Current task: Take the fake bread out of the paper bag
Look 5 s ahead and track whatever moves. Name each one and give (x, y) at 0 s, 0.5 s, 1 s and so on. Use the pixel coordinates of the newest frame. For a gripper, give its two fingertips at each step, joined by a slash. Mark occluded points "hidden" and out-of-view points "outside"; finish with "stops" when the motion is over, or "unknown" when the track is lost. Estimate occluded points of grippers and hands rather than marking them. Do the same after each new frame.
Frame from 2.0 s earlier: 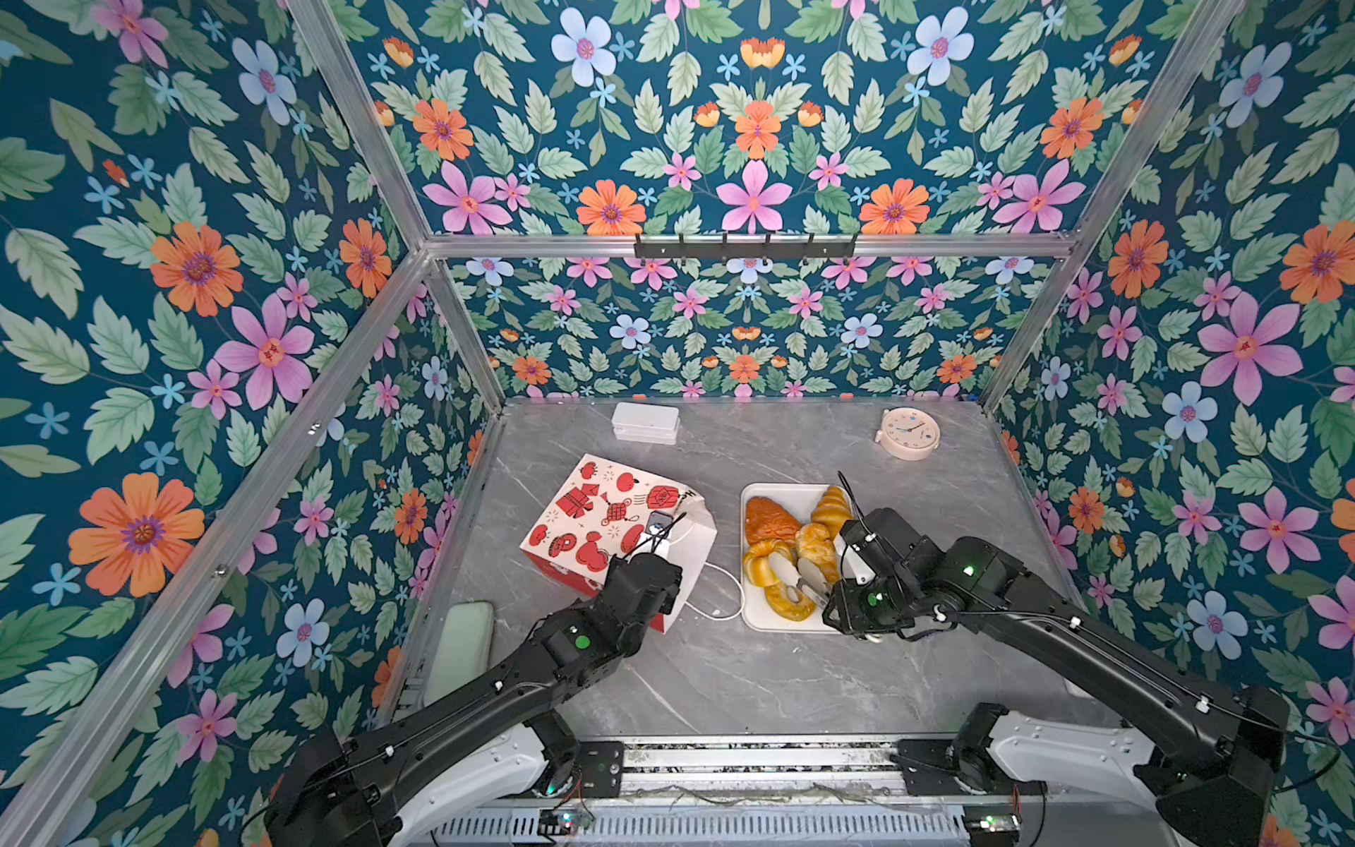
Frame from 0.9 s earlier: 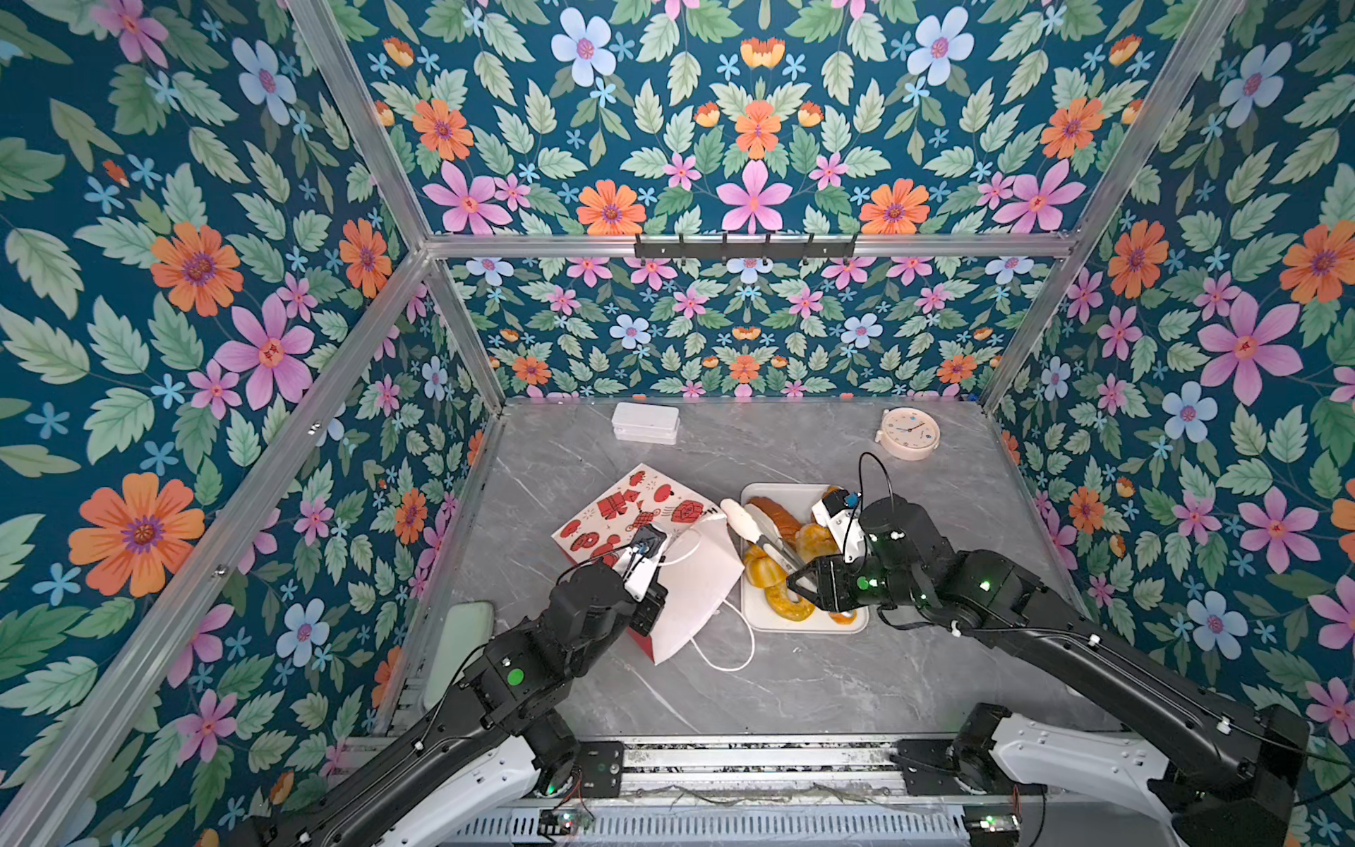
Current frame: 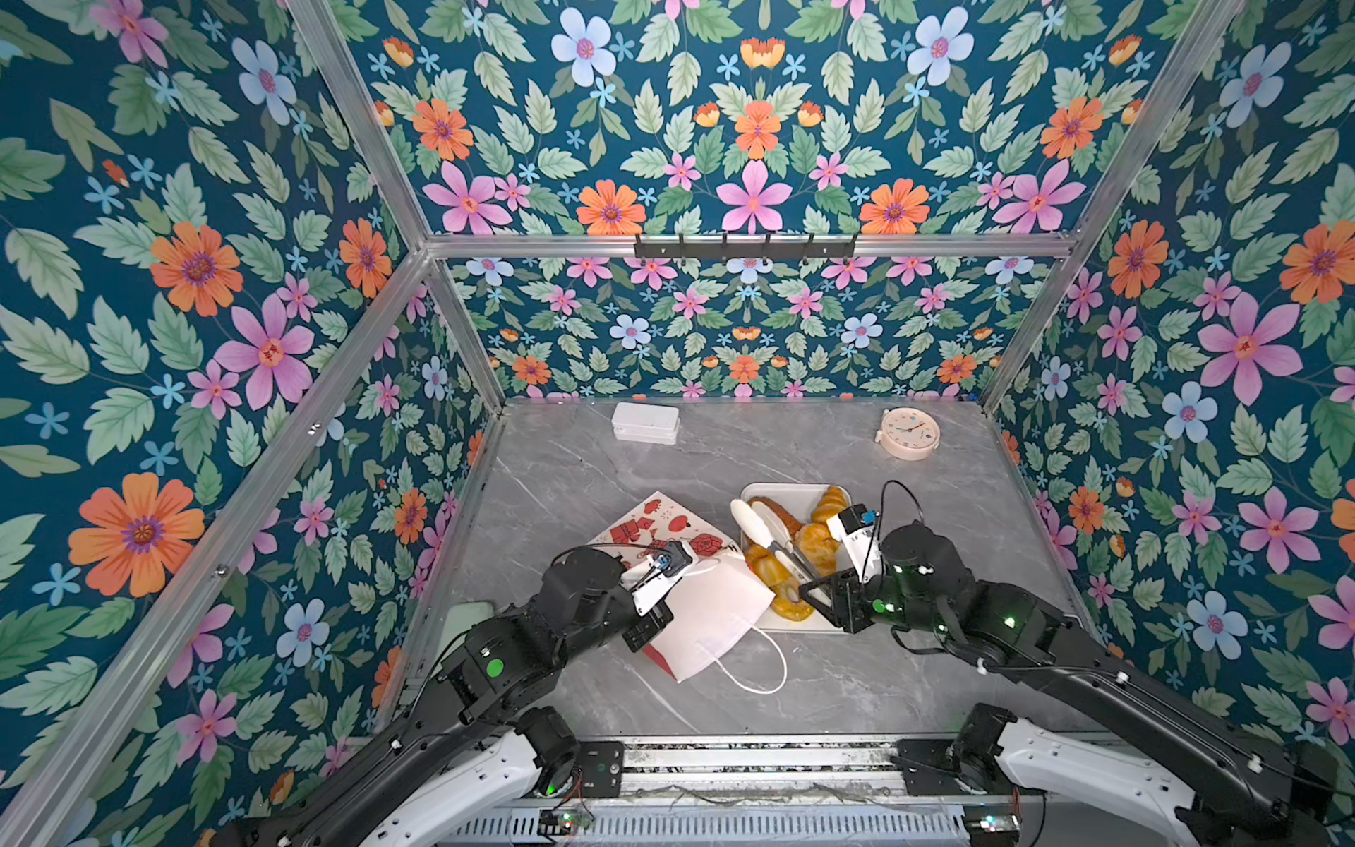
red and white paper bag: (677, 582) (665, 584) (668, 570) (662, 551) (655, 539) (653, 538) (648, 538) (643, 538) (638, 537) (630, 538) (619, 546)
white-tipped metal tongs: (779, 551) (749, 582) (784, 579) (787, 602) (743, 618) (686, 600) (656, 585) (650, 581) hidden hidden hidden
robot's left gripper: (683, 578)/(683, 578) (677, 592)/(677, 592) (688, 591)/(688, 591) (681, 559)/(681, 559) (676, 544)/(676, 544) stops
robot's right gripper: (800, 591)/(814, 586) (769, 629)/(781, 621) (817, 598)/(831, 591) (817, 655)/(828, 644) (772, 666)/(784, 653) (708, 625)/(724, 611) (674, 611)/(689, 598) (667, 605)/(683, 593) (662, 605)/(677, 598) (649, 586)/(663, 582) (640, 595)/(649, 592)

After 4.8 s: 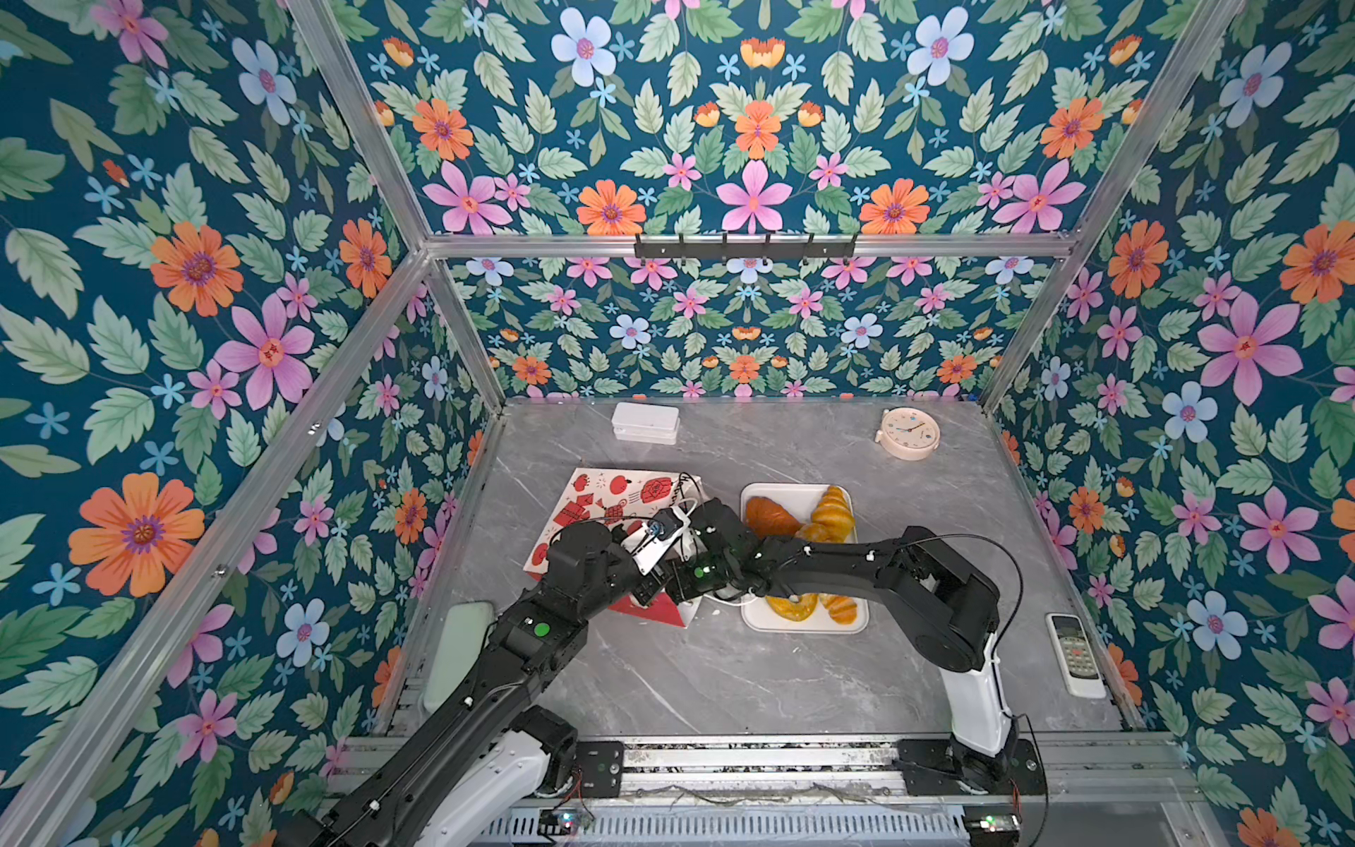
white-tipped metal tongs: hidden hidden hidden (688, 562) (684, 567) (669, 567) (650, 557) (656, 559) (665, 562) (674, 565) hidden
robot's left gripper: (680, 536)/(680, 536) (679, 537)/(679, 537) (676, 540)/(676, 540) (673, 545)/(673, 545) (682, 533)/(682, 533) (694, 511)/(694, 511) (707, 493)/(707, 493) (696, 514)/(696, 514) (677, 538)/(677, 538) (675, 551)/(675, 551) (681, 554)/(681, 554)
robot's right gripper: (640, 591)/(653, 587) (645, 602)/(652, 599) (677, 594)/(684, 592) (724, 584)/(731, 582) (713, 602)/(720, 600) (679, 612)/(686, 612) (667, 582)/(671, 586) (681, 585)/(686, 587) (709, 595)/(716, 595) (697, 586)/(705, 585) (695, 591)/(708, 589)

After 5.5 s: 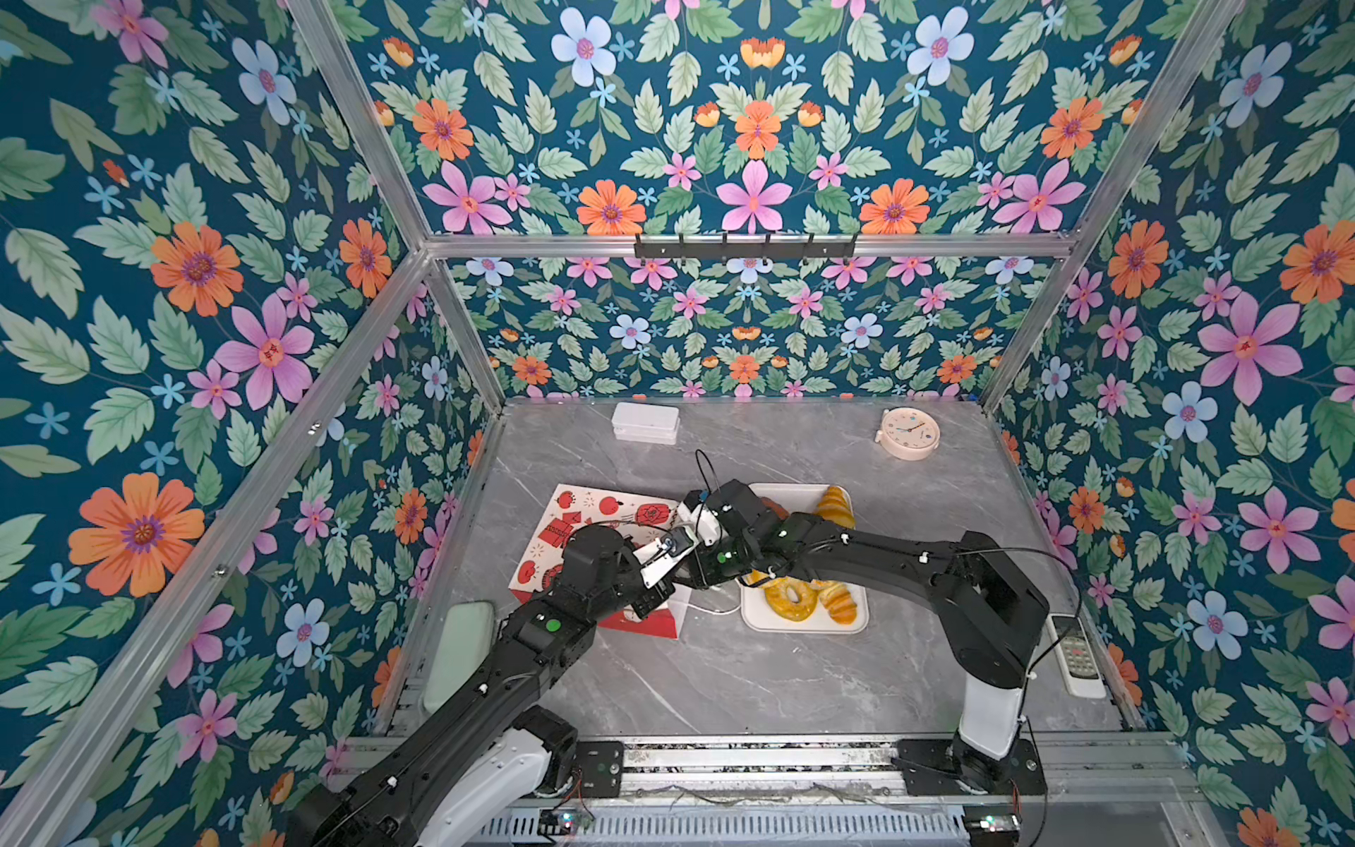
white-tipped metal tongs: hidden hidden (663, 574) (672, 572) (677, 572) (675, 580) (670, 580) (658, 582) (659, 582) (688, 581) (749, 584)
robot's right gripper: (670, 575)/(686, 571) (666, 588)/(671, 586) (689, 591)/(697, 590) (701, 589)/(709, 588) (709, 579)/(717, 577) (698, 609)/(709, 606) (692, 608)/(707, 604) (680, 605)/(695, 602) (676, 603)/(687, 601) (708, 609)/(718, 607) (776, 632)/(785, 628)

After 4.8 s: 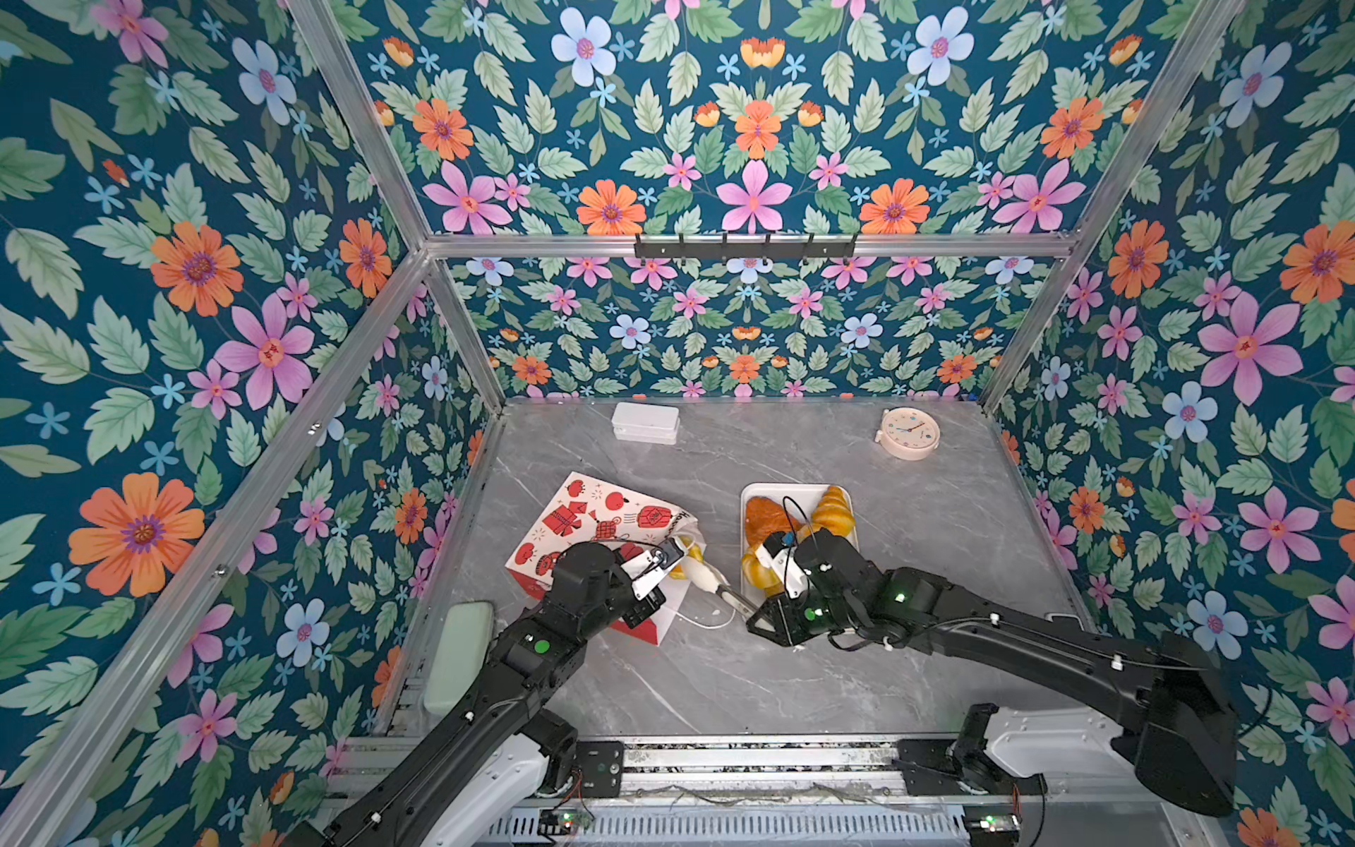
white-tipped metal tongs: (718, 587) (811, 579) (855, 550) (868, 557) (870, 577) (871, 596) (863, 604) stops
small yellow bread roll: (680, 553) (769, 535) (829, 504) (847, 512) (850, 535) (853, 556) (849, 565) stops
robot's right gripper: (748, 626)/(758, 622) (837, 623)/(849, 619) (891, 586)/(906, 580) (903, 603)/(918, 598) (912, 639)/(927, 634) (890, 631)/(905, 625) (883, 639)/(897, 633) (876, 656)/(897, 643) stops

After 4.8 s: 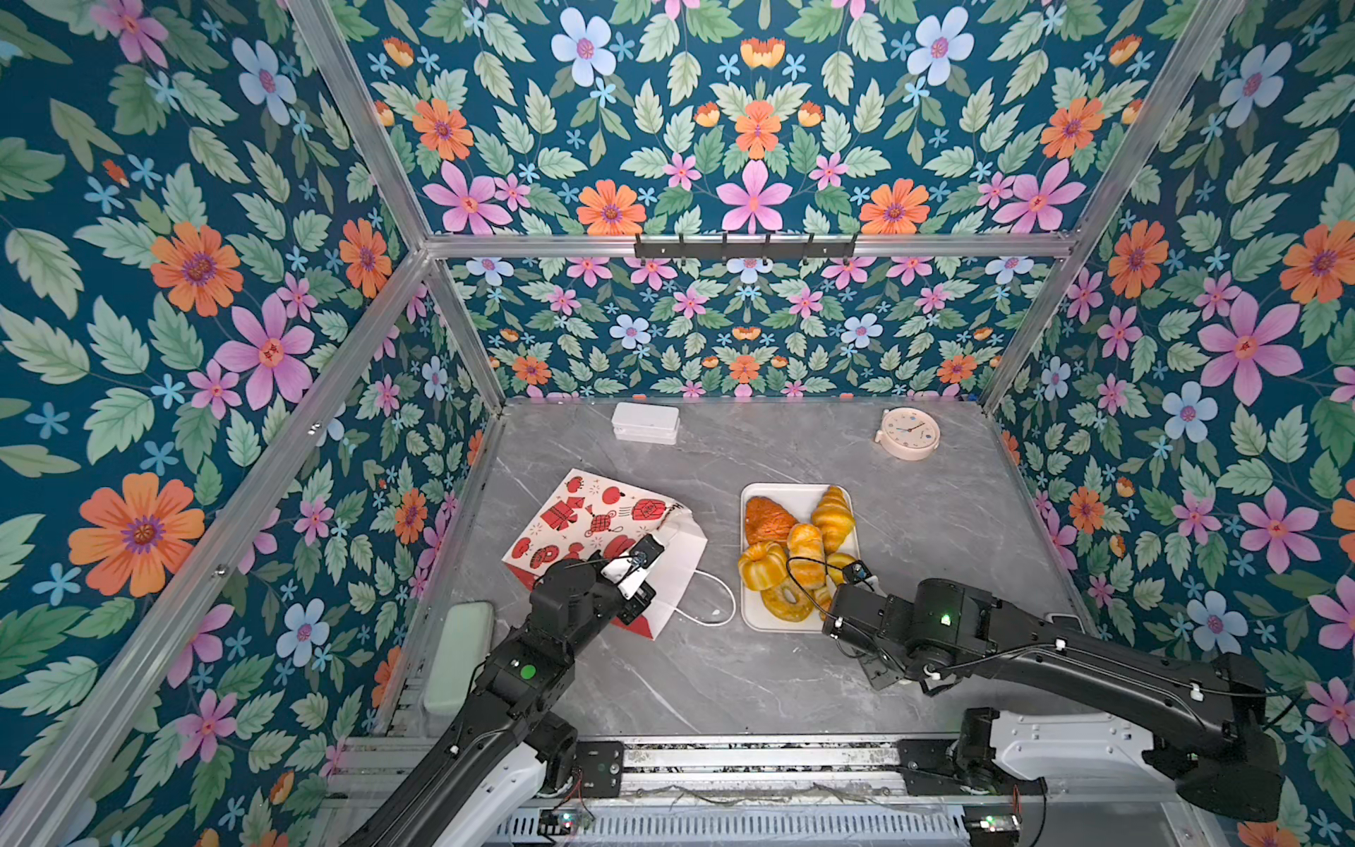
red and white paper bag: (606, 551) (606, 551) (606, 551) (606, 551) (606, 551) (606, 551) (610, 550) (648, 535) (680, 519) (688, 501) (697, 518)
white-tipped metal tongs: (866, 610) (868, 608) (870, 609) (873, 608) (882, 598) (907, 581) (919, 574) stops
robot's left gripper: (653, 550)/(653, 550) (654, 551)/(654, 551) (654, 551)/(654, 551) (655, 551)/(655, 551) (655, 552)/(655, 552) (656, 552)/(656, 552) (655, 550)/(655, 550) (650, 529)/(650, 529) (670, 469)/(670, 469) (684, 449)/(684, 449) (686, 447)/(686, 447)
robot's right gripper: (872, 655)/(892, 645) (876, 650)/(897, 641) (882, 654)/(904, 646) (876, 651)/(897, 645) (875, 638)/(895, 633) (913, 614)/(934, 614) (929, 592)/(947, 598) (914, 576)/(958, 592) (918, 579)/(963, 597) (911, 575)/(955, 592) (906, 571)/(950, 588)

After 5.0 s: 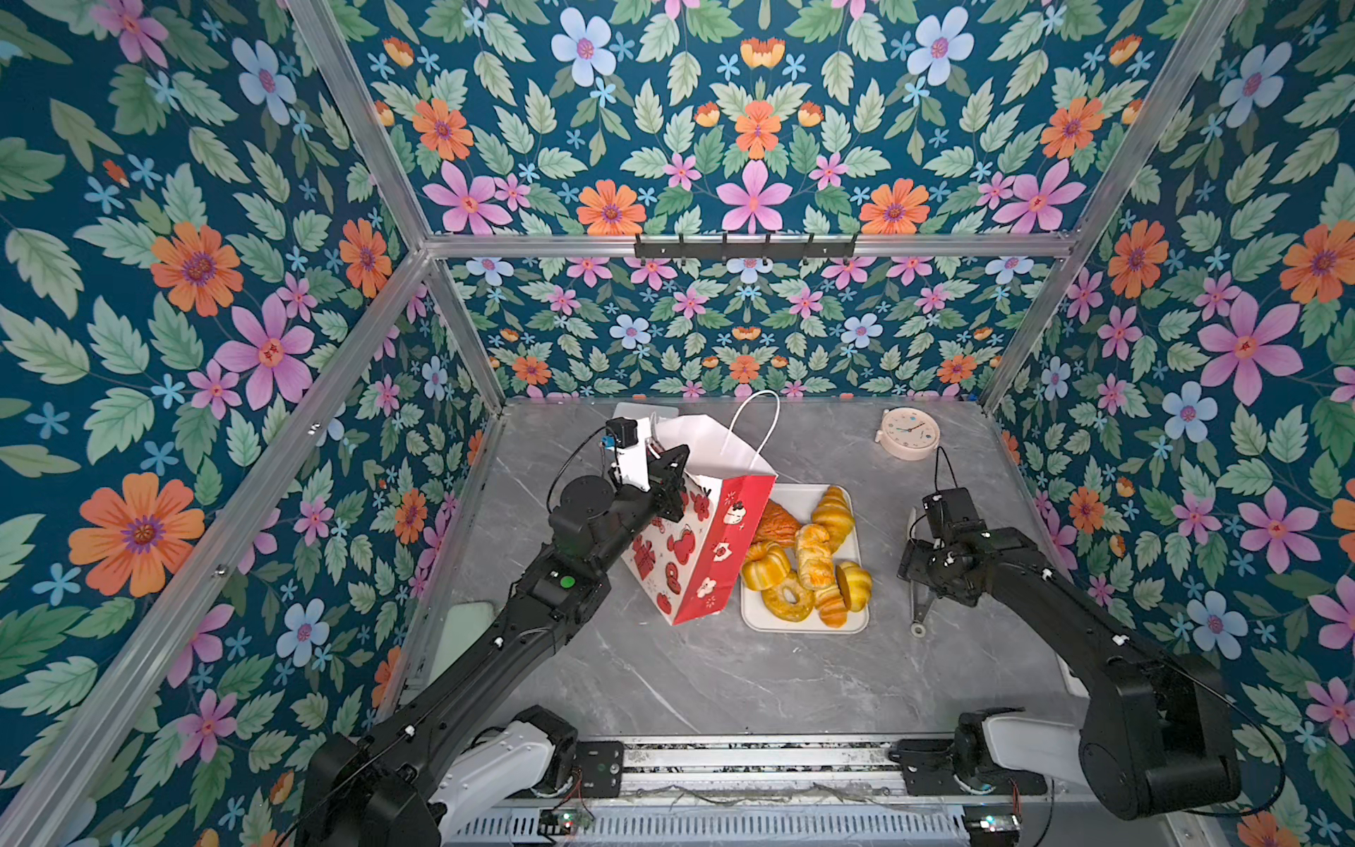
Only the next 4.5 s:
red and white paper bag: (697, 519) (701, 506) (705, 518) (704, 526) (688, 527) (665, 527) stops
robot's left gripper: (687, 447)/(687, 447) (701, 429)/(701, 429) (702, 472)/(702, 472) (670, 491)/(671, 492) (618, 489)/(653, 498) (589, 494)/(630, 498) (542, 488)/(602, 494) (505, 540)/(573, 528) (538, 548)/(595, 543) (515, 535)/(569, 526)
robot's right gripper: (907, 571)/(950, 588) (904, 571)/(946, 588) (901, 569)/(943, 585) (899, 569)/(940, 586) (898, 571)/(938, 587) (894, 571)/(934, 587) (895, 567)/(935, 583) (903, 558)/(943, 575) (906, 550)/(959, 567) (911, 530)/(966, 542)

